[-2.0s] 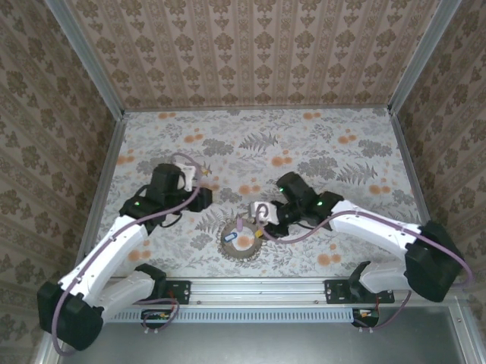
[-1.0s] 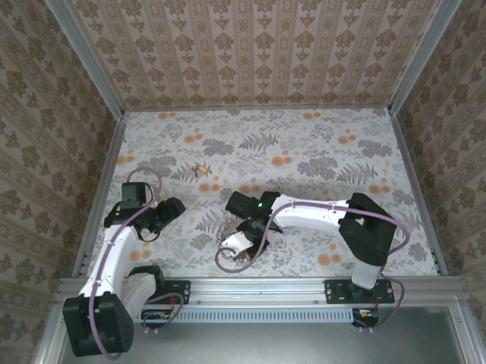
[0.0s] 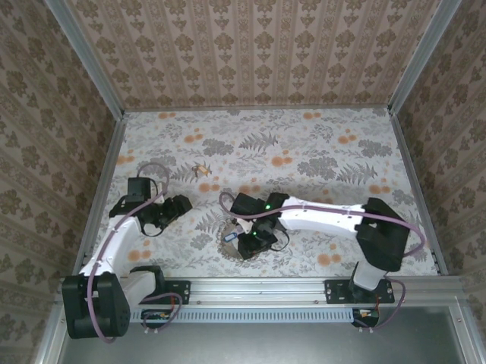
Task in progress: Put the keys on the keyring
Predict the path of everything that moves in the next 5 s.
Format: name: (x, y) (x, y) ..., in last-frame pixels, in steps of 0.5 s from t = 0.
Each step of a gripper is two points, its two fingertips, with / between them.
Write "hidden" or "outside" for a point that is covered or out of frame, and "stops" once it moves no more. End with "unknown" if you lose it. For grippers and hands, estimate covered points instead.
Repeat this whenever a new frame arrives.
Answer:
large metal keyring with tagged keys: (241, 239) (241, 239) (241, 239) (241, 239) (241, 238) (241, 238) (241, 238) (241, 238) (243, 232) (245, 226) (246, 222)
robot's left gripper: (177, 217)/(190, 207) (177, 214)/(190, 205) (177, 212)/(190, 203) (178, 212)/(191, 203) (178, 212)/(191, 203) (178, 212)/(191, 203) (178, 212)/(191, 203) (179, 209)/(192, 201) (203, 191)/(216, 193) (203, 196)/(217, 198) (197, 196)/(212, 197)
robot's right gripper: (246, 256)/(252, 253) (248, 255)/(255, 253) (248, 256)/(254, 254) (248, 259)/(251, 258) (249, 258)/(252, 257) (249, 256)/(252, 256) (249, 257)/(252, 256) (250, 256)/(250, 256) (261, 238)/(261, 238) (265, 233)/(265, 233) (263, 228)/(267, 222)

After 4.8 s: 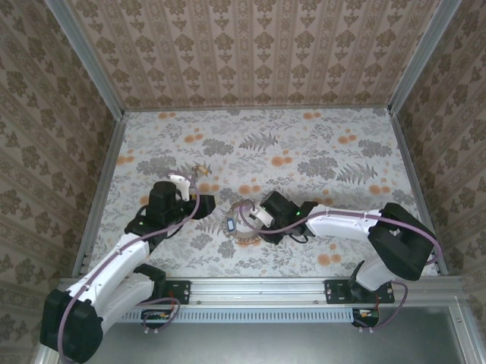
robot's left gripper: (199, 196)/(213, 198) (192, 198)/(206, 198) (191, 201)/(206, 201) (192, 204)/(206, 204) (192, 206)/(206, 207) (192, 206)/(206, 207) (192, 208)/(206, 208) stops
robot's right gripper: (263, 234)/(266, 230) (257, 214)/(263, 207) (263, 237)/(270, 232) (264, 236)/(269, 233) (261, 235)/(267, 231) (262, 237)/(268, 233) (261, 231)/(266, 228) (262, 236)/(267, 233) (261, 229)/(265, 228) (260, 235)/(264, 233) (258, 235)/(263, 232)

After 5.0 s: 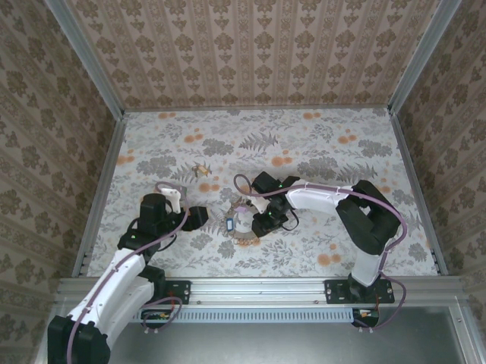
robot's left gripper: (192, 210)/(207, 210) (192, 211)/(207, 211) (192, 212)/(206, 211) (192, 212)/(206, 211) (192, 212)/(206, 211) (192, 212)/(206, 211) (192, 212)/(206, 211) (192, 213)/(206, 212) (194, 212)/(208, 212) (207, 224)/(221, 224) (212, 241)/(226, 238)
robot's right gripper: (258, 235)/(263, 232) (256, 236)/(260, 234) (254, 239)/(259, 237) (255, 240)/(261, 237) (256, 240)/(262, 238) (255, 242)/(258, 241) (253, 241)/(255, 240) (250, 243)/(252, 242) (252, 241)/(252, 241) (258, 243)/(263, 241) (247, 247)/(253, 245)

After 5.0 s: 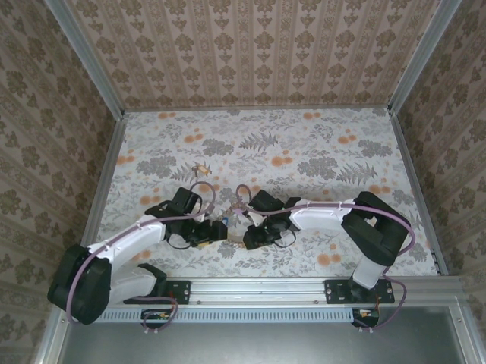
large metal keyring with tagged keys: (239, 224) (238, 221) (238, 221) (238, 220) (238, 217) (238, 211) (235, 209) (232, 206) (232, 204) (234, 203) (238, 202)
robot's left gripper: (212, 241)/(227, 238) (215, 242)/(228, 237) (217, 242)/(226, 239) (218, 242)/(227, 239) (220, 231)/(228, 228) (214, 198)/(223, 197) (224, 180)/(229, 189) (231, 186)/(232, 200) (235, 195)/(235, 201) (235, 198)/(235, 198) (235, 195)/(235, 195)
robot's right gripper: (247, 247)/(253, 245) (246, 241)/(252, 240) (247, 238)/(251, 237) (247, 238)/(249, 238) (249, 232)/(250, 232) (251, 217)/(252, 217) (246, 197)/(246, 196) (240, 194)/(240, 194) (238, 196)/(238, 195) (239, 197)/(239, 197) (246, 205)/(246, 196)

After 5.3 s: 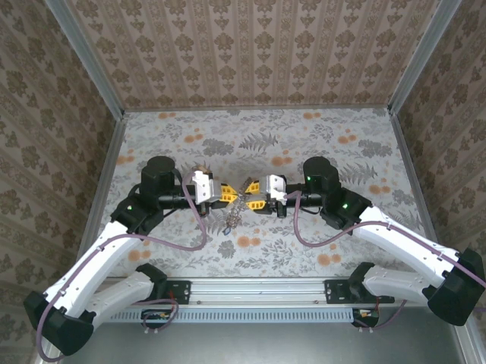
large metal keyring with tagged keys: (240, 202) (240, 206) (240, 210) (237, 207) (235, 204) (234, 202) (235, 202) (236, 202) (237, 202) (236, 202) (231, 208)
robot's left gripper: (237, 196)/(237, 196) (237, 198)/(237, 198) (238, 199)/(238, 199) (239, 199)/(239, 199) (235, 194)/(236, 200) (228, 189)/(229, 196) (230, 189)/(231, 197) (233, 190)/(233, 193) (235, 191)/(235, 191) (232, 194)/(232, 194) (223, 200)/(223, 200)
robot's right gripper: (246, 203)/(246, 193) (244, 197)/(244, 190) (244, 199)/(244, 193) (243, 197)/(243, 196) (240, 193)/(240, 193) (239, 193)/(239, 193) (238, 193)/(238, 192) (238, 192)/(238, 191) (238, 190)/(238, 190) (244, 203)/(244, 193) (234, 199)/(234, 190)

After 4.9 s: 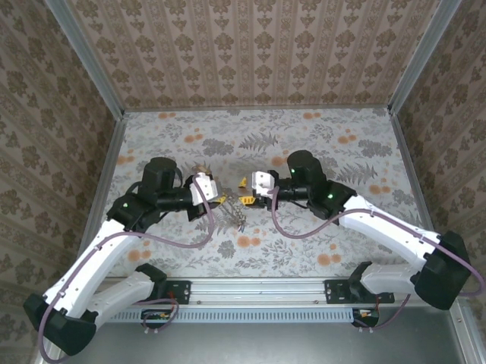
large metal keyring with tagged keys: (232, 207) (231, 210) (229, 213) (228, 215) (226, 215) (225, 215) (228, 213) stops
robot's left gripper: (224, 197)/(224, 197) (221, 208)/(221, 208) (222, 209)/(222, 209) (224, 207)/(224, 207) (224, 206)/(224, 206) (225, 207)/(225, 207) (219, 202)/(221, 212) (222, 201)/(222, 204) (221, 200)/(222, 206) (213, 197)/(215, 205) (216, 196)/(217, 202)
robot's right gripper: (239, 198)/(239, 187) (229, 207)/(228, 198) (231, 211)/(230, 203) (235, 202)/(234, 194) (231, 208)/(230, 199) (227, 209)/(226, 204) (227, 205)/(227, 205) (225, 202)/(225, 201) stops

